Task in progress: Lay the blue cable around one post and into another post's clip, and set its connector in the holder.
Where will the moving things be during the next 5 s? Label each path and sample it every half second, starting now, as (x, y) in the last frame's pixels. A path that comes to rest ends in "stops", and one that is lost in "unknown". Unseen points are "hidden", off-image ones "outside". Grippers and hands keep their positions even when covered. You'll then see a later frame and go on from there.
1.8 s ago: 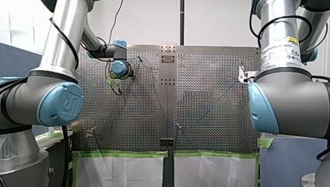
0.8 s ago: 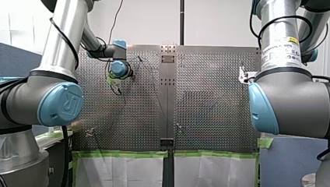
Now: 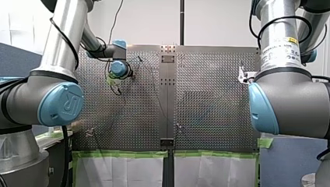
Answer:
robot's left gripper: (130, 73) (130, 73) (130, 73) (130, 73) (130, 73) (128, 72) (131, 70) (128, 69) (128, 64) (124, 61) (120, 46)

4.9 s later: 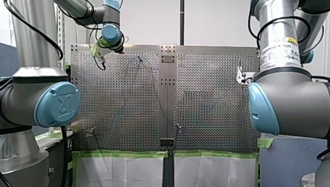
robot's left gripper: (119, 49) (123, 44) (124, 48) (122, 52) (120, 56) (120, 56) (120, 56) (125, 58) (134, 84) (132, 104) (128, 114)

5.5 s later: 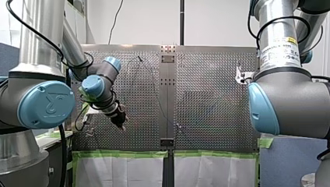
robot's left gripper: (124, 122) (124, 121) (127, 115) (129, 109) (131, 102) (132, 95) (133, 88) (133, 86) (133, 86) (132, 86) (131, 88)
robot's right gripper: (244, 79) (243, 79) (242, 79) (240, 79) (240, 79) (238, 81) (239, 82) (239, 83) (238, 81) (239, 80) (227, 78)

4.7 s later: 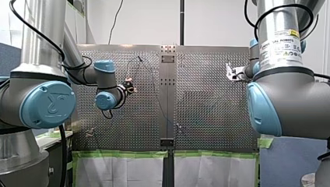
robot's left gripper: (132, 86) (129, 91) (130, 96) (129, 105) stops
robot's right gripper: (235, 76) (223, 81) (212, 90) (203, 93) (193, 98) (178, 99) (166, 99) (161, 109) stops

